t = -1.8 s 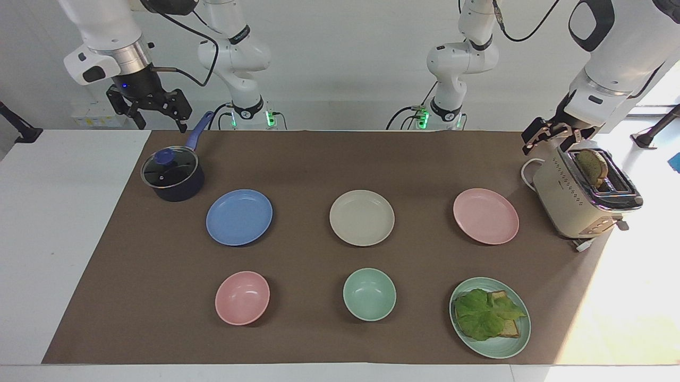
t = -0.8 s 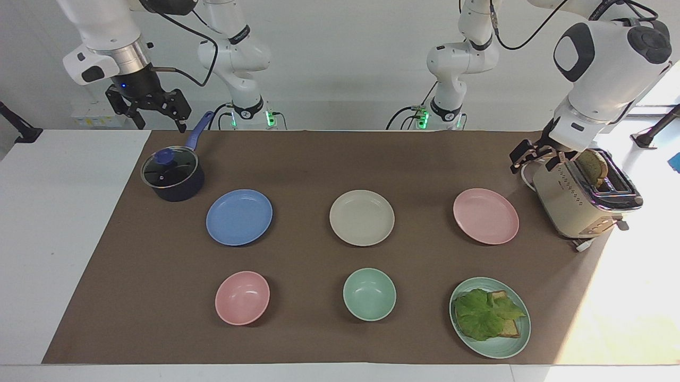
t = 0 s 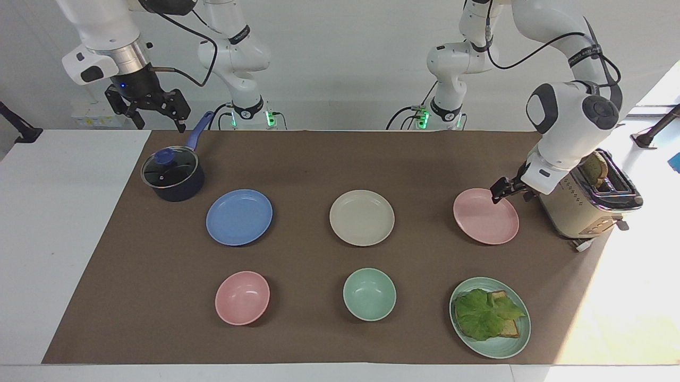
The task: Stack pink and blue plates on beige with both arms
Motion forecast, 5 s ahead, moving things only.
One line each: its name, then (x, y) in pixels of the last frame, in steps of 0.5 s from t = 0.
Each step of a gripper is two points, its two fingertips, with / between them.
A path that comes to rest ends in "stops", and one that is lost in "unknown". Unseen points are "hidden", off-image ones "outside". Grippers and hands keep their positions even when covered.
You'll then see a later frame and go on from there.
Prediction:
pink plate: (486, 215) (486, 215) (486, 215) (485, 215) (483, 215) (477, 209) (459, 197) (410, 201) (375, 212) (368, 215) (362, 216)
robot's left gripper: (496, 201)/(525, 199) (502, 208)/(531, 210) (498, 208)/(526, 212) (494, 213)/(518, 216) (504, 213)/(508, 214) (512, 204)/(514, 205) (487, 191)/(489, 191) (412, 194)/(414, 194) (401, 203)/(406, 202) (395, 202)/(421, 200) (469, 209)/(498, 206)

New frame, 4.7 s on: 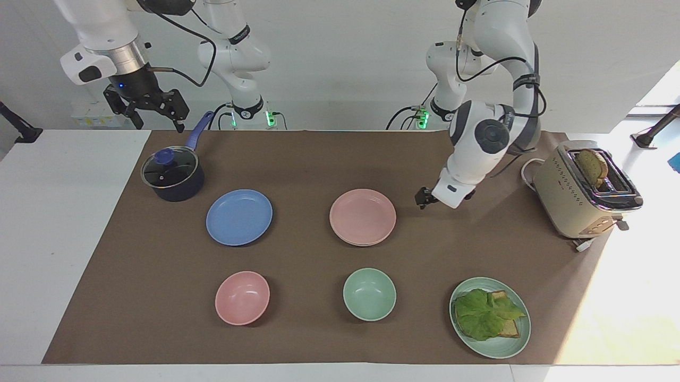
blue plate: (239, 216) (239, 216) (239, 216) (239, 216) (239, 216) (239, 216) (240, 217) (249, 216) (282, 204) (353, 200) (359, 201)
robot's left gripper: (424, 206)/(452, 203) (492, 201)/(523, 199) (507, 172)/(541, 170) (508, 165)/(543, 163) stops
robot's right gripper: (142, 126)/(180, 130) (141, 128)/(180, 131) (156, 162)/(192, 164) (181, 201)/(212, 203) (189, 213)/(217, 214) (193, 218)/(213, 218) (210, 220)/(214, 220) (216, 213)/(218, 213) (259, 206)/(261, 205) (322, 202)/(324, 201) (330, 203)/(331, 203)

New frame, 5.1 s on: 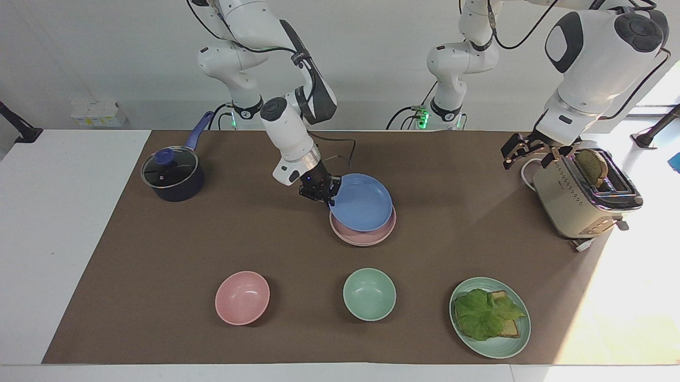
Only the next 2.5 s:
blue plate: (360, 202) (361, 206) (362, 215) stops
robot's right gripper: (330, 204)/(332, 204) (330, 211)/(335, 209) (322, 215)/(344, 209) (270, 212)/(299, 208) (195, 173)/(229, 173) (151, 139)/(189, 143)

